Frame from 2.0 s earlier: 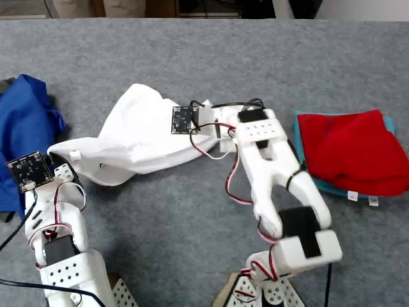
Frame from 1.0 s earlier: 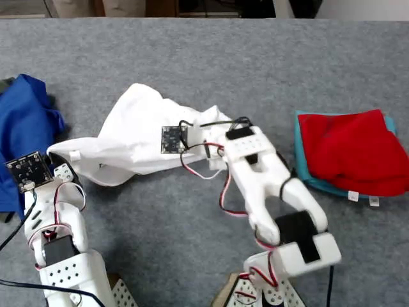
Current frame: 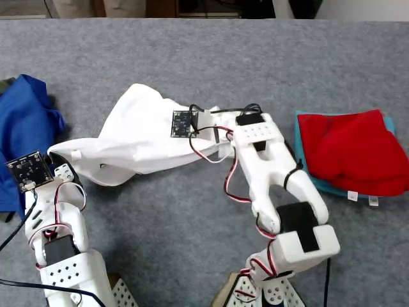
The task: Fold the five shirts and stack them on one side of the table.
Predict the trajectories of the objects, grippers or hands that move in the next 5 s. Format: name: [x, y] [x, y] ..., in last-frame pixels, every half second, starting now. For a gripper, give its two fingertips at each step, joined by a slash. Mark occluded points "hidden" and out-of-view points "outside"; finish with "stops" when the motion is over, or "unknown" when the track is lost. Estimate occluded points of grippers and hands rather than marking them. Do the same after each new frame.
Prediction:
white shirt with cat print: [142, 138] [142, 138] [142, 138] [142, 137] [143, 137] [142, 134] [169, 110] [199, 115] [185, 144] [146, 172] [120, 190]
left gripper: [49, 154]/[52, 152] [49, 154]/[52, 152] [49, 154]/[52, 152] [49, 154]/[52, 152] [49, 154]/[52, 152] [45, 145]/[49, 143] [35, 120]/[39, 118] [27, 89]/[31, 87] [29, 95]/[34, 94] [35, 127]/[39, 125] [37, 161]/[42, 159]
right gripper: [223, 137]/[224, 123] [221, 137]/[222, 123] [219, 138]/[220, 124] [218, 137]/[218, 124] [220, 133]/[220, 126] [228, 117]/[230, 113] [279, 48]/[285, 45] outside outside outside [223, 100]/[228, 83]

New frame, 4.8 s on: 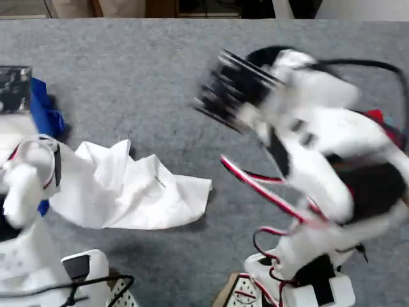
white shirt with cat print: [123, 189] [118, 191] [118, 193] [120, 191] [137, 188] [151, 190] stops
left gripper: [38, 146]/[43, 144] [38, 178]/[41, 177] [43, 191]/[47, 190] [49, 195]/[52, 194] [62, 195]/[66, 194] [82, 197]/[86, 197] [89, 201]/[92, 201] stops
right gripper: [268, 63]/[276, 50] [170, 143]/[174, 124] [136, 166]/[144, 154] [144, 160]/[147, 157] [192, 157]/[196, 155] [233, 159]/[239, 153] [235, 156]/[241, 142] [223, 159]/[225, 141] [217, 162]/[215, 146] [210, 165]/[204, 151] [208, 164]/[204, 153]

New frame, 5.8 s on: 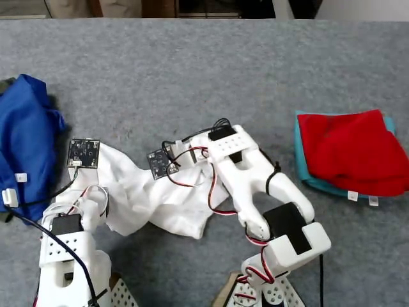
left gripper: [88, 201]/[92, 201] [88, 201]/[92, 201] [87, 200]/[91, 200] [83, 189]/[87, 189] [81, 182]/[85, 181] [82, 186]/[86, 185] stops
right gripper: [206, 161]/[204, 157] [217, 133]/[215, 129] [235, 122]/[234, 117] [231, 145]/[230, 140] [229, 167]/[228, 161] [233, 179]/[232, 169] [233, 188]/[233, 175] [226, 194]/[229, 179] [225, 199]/[228, 189] [228, 201]/[231, 194] [230, 204]/[234, 193]

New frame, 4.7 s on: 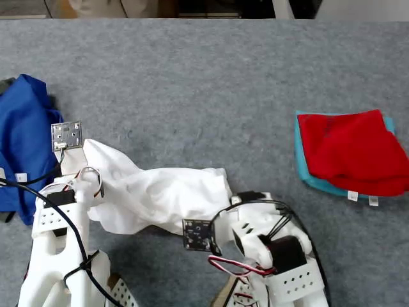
right gripper: [229, 202]/[232, 196] [231, 205]/[235, 191] [231, 204]/[238, 178] [231, 205]/[236, 183] [230, 205]/[235, 188] [229, 205]/[232, 191] [228, 205]/[231, 194] [227, 205]/[231, 194] [227, 206]/[230, 196] [227, 206]/[229, 199] [230, 200]/[231, 196]

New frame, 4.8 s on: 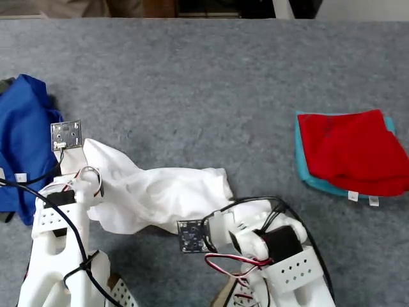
white shirt with cat print: [150, 194] [151, 194] [167, 164] [182, 134] [155, 162] [158, 179] [161, 180] [161, 180] [166, 173] [168, 160] [169, 161]
left gripper: [82, 186]/[86, 185] [82, 186]/[86, 185] [73, 165]/[77, 164] [64, 145]/[69, 143] [36, 139]/[41, 137] [59, 148]/[63, 147] [68, 157]/[72, 155] [73, 164]/[77, 162] stops
right gripper: [228, 205]/[229, 201] [233, 193]/[235, 188] [240, 119]/[244, 114] [248, 45]/[253, 40] outside [259, 64]/[265, 54] [199, 136]/[203, 117] [184, 157]/[187, 150] [200, 131]/[202, 127] [206, 110]/[208, 105] [206, 108]/[210, 96]

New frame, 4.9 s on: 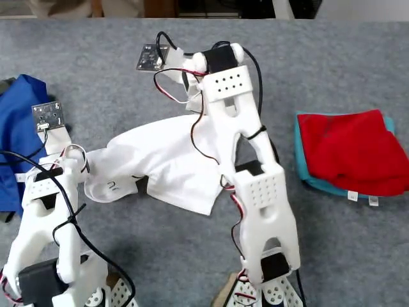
white shirt with cat print: [169, 161] [169, 161] [169, 161] [169, 161] [169, 160] [169, 159] [168, 153] [172, 135] [174, 132] [175, 152] [176, 163]
left gripper: [73, 164]/[77, 162] [73, 164]/[77, 162] [73, 164]/[77, 162] [73, 164]/[77, 162] [73, 164]/[77, 162] [73, 164]/[77, 162] [71, 156]/[75, 155] [58, 120]/[62, 118] [40, 105]/[44, 102] [15, 122]/[17, 117] [0, 132]/[1, 127]
right gripper: [206, 102]/[211, 89] [202, 135]/[204, 123] [198, 169]/[198, 156] [194, 202]/[192, 190] [194, 197]/[193, 193] [197, 182]/[197, 178] [200, 149]/[202, 145] [219, 65]/[223, 58] [242, 13]/[248, 5] [273, 10]/[280, 3] [291, 8]/[299, 1]

